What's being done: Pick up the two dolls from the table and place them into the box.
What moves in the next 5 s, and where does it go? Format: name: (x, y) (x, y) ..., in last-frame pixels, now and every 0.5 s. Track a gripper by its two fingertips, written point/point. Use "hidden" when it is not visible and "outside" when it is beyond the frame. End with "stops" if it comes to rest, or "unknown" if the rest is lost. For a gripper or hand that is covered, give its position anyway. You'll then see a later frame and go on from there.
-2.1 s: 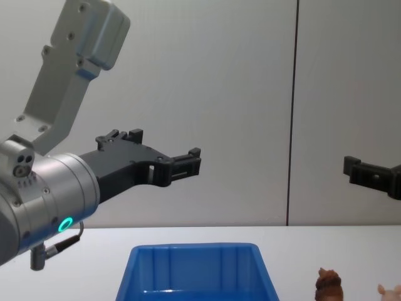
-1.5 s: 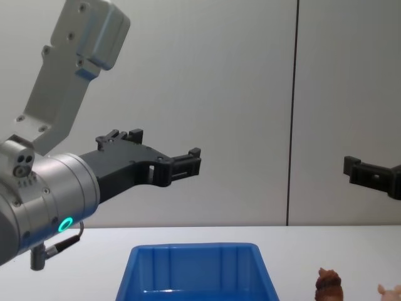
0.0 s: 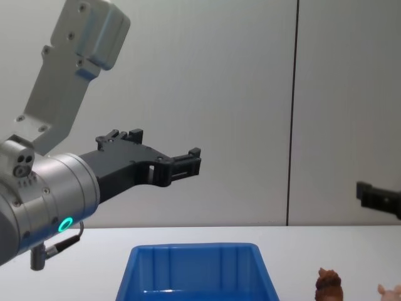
pink pig figurine: (397, 300) (397, 300) (397, 300) (397, 300) (393, 300) (380, 267) (338, 242) hidden hidden hidden hidden
robot's right gripper: (359, 193)/outside (374, 247)/outside (372, 298)/outside outside outside (367, 292)/(389, 286) (327, 261)/(348, 254) (272, 253)/(291, 244) (201, 265)/(232, 245) (149, 276)/(195, 245) (170, 269)/(217, 241)

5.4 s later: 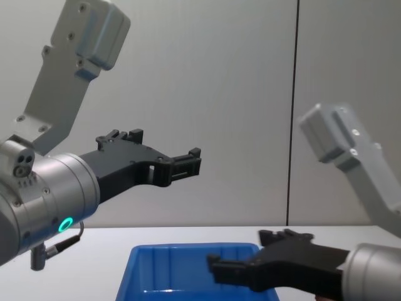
brown animal figurine: (329, 295) (329, 295) (329, 295) (332, 295) (332, 295) (332, 295) (328, 292) (307, 276) (285, 260) hidden hidden
robot's right gripper: (210, 267)/(258, 242) (268, 272)/(320, 251) (319, 294)/(376, 277) outside/(379, 295) outside/(365, 289) outside outside outside (284, 289)/(303, 284) (244, 255)/(262, 249) (204, 266)/(240, 251)

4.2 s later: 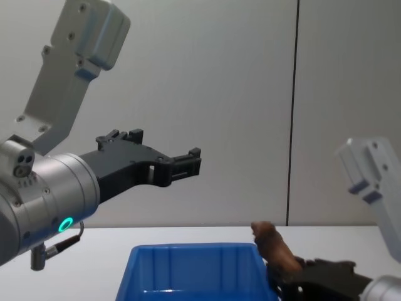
robot's left gripper: (139, 135)/(193, 153) (139, 135)/(193, 153) (139, 135)/(193, 153) (139, 135)/(193, 153) (139, 135)/(193, 153) (134, 137)/(188, 156) (104, 156)/(158, 172) (65, 192)/(121, 206) (44, 232)/(99, 248) (36, 269)/(88, 285) (40, 289)/outside
robot's right gripper: (271, 274)/(289, 268) (224, 252)/(247, 243) (201, 273)/(245, 253) (229, 272)/(282, 252) (288, 269)/(345, 253) (323, 271)/(384, 257) (335, 272)/(398, 259) (339, 272)/outside stops

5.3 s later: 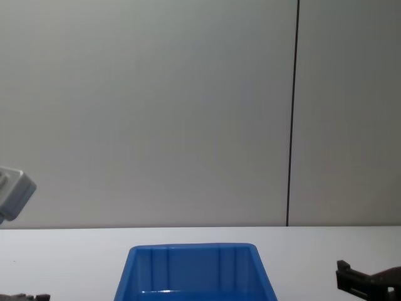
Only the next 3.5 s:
blue toy: hidden hidden (58, 295) (91, 245) (134, 247) (192, 293) (235, 300) (235, 300)
robot's left gripper: outside outside (57, 281)/(69, 284) (88, 223)/(97, 225) (131, 197)/(140, 200) (176, 197)/(202, 208) (190, 199)/(232, 219) unknown

